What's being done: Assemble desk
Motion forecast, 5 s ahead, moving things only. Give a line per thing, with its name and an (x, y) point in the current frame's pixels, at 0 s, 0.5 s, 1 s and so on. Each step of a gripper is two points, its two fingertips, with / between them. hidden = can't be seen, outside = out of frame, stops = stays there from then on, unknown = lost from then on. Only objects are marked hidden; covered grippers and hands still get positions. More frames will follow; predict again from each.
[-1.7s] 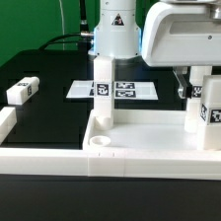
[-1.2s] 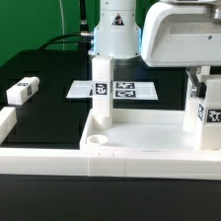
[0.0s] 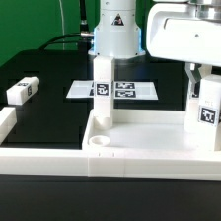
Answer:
white square tabletop: (152, 136) (153, 136) (153, 136) (153, 136) (153, 136) (153, 136) (153, 136) (153, 136) (146, 135) (145, 134) (146, 133)
white tagged desk leg: (104, 89) (104, 90) (104, 90) (104, 90) (104, 90) (104, 90) (104, 90) (104, 90) (99, 89) (101, 87) (105, 85)
white tagged desk leg: (198, 93) (198, 93) (198, 93) (198, 93) (198, 93) (198, 93) (198, 93) (198, 93) (192, 93) (194, 93) (196, 94)
white tagged desk leg: (211, 113) (211, 114) (212, 114) (212, 114) (212, 114) (212, 114) (212, 114) (212, 114) (206, 113) (205, 113) (202, 114)
gripper: (204, 94)/outside (206, 93)/(219, 99) (202, 91)/outside (194, 91)/outside (189, 93)/outside (191, 96)/outside (190, 98)/outside (187, 101)/outside (197, 99)/(215, 97) (196, 98)/(217, 98) (192, 97)/(214, 100)

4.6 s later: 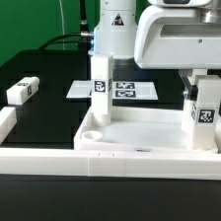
white square tabletop: (146, 134) (144, 131) (138, 127) (139, 129) stops
white tagged desk leg: (102, 87) (106, 83) (110, 78) (107, 81) stops
white tagged desk leg: (205, 113) (199, 113) (188, 112) stops
gripper: (196, 98)/(217, 99) (190, 97)/(211, 100) (175, 96)/(193, 101) (169, 81)/(207, 88) (111, 55)/(152, 59) (116, 55)/(157, 60) (108, 57)/(148, 60) (60, 56)/(97, 57) (54, 56)/(90, 58) (46, 55)/(81, 57) (34, 61)/(65, 63)

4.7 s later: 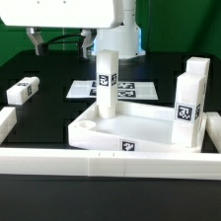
white tagged desk leg: (23, 90) (23, 90) (23, 90) (23, 90) (23, 90) (23, 90) (23, 90) (23, 90) (23, 90) (24, 88) (28, 80)
gripper: (46, 55)/(80, 57) (22, 65)/(51, 69) (21, 67)/(51, 70) outside/(22, 76) outside/(26, 77) outside/(27, 77) outside/(28, 81) (3, 79)/(30, 81) (0, 86)/(28, 88) (3, 92)/(30, 95) (10, 93)/(23, 94)

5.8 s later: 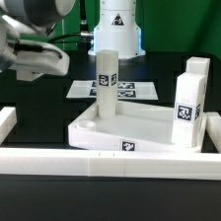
white tagged desk leg: (33, 69) (32, 70) (41, 65) (38, 69) (36, 74) (36, 75) (43, 73) (52, 74) (68, 75) (81, 76) (85, 79)
gripper: (21, 68)/(35, 70) (18, 70)/(32, 72) (28, 61)/(43, 62) (23, 65)/(38, 67) (29, 54)/(46, 56) (26, 55)/(43, 57) (35, 50)/(53, 52) (58, 51)/(76, 52) (65, 51)/(84, 52) (70, 51)/(88, 52) (75, 53)/(93, 54)

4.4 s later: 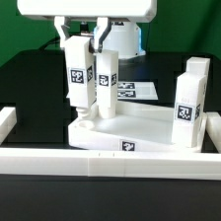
white tagged desk leg: (80, 76) (85, 78) (80, 79) (82, 82) (82, 85) (83, 85) (84, 85) stops
gripper: (71, 51)/(90, 52) (71, 52)/(89, 53) (72, 54)/(90, 55) (75, 56)/(93, 58) (75, 59)/(93, 61) (77, 60)/(95, 62) stops

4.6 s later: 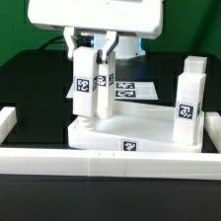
white tagged desk leg: (193, 90) (192, 89) (191, 89) (191, 89) (190, 89) stops
white tagged desk leg: (189, 109) (189, 109) (190, 108) (189, 108) (185, 109) stops
white tagged desk leg: (85, 86) (85, 86) (85, 86) (85, 88) (83, 92) (83, 93) stops
gripper: (78, 60)/(96, 62) (76, 60)/(95, 62) (77, 60)/(96, 62) (81, 62)/(99, 65) (77, 68)/(96, 71) (77, 69)/(95, 71) (62, 68)/(101, 74) (58, 54)/(99, 58) (63, 61)/(104, 64) (64, 66)/(104, 68) (65, 71)/(98, 73)

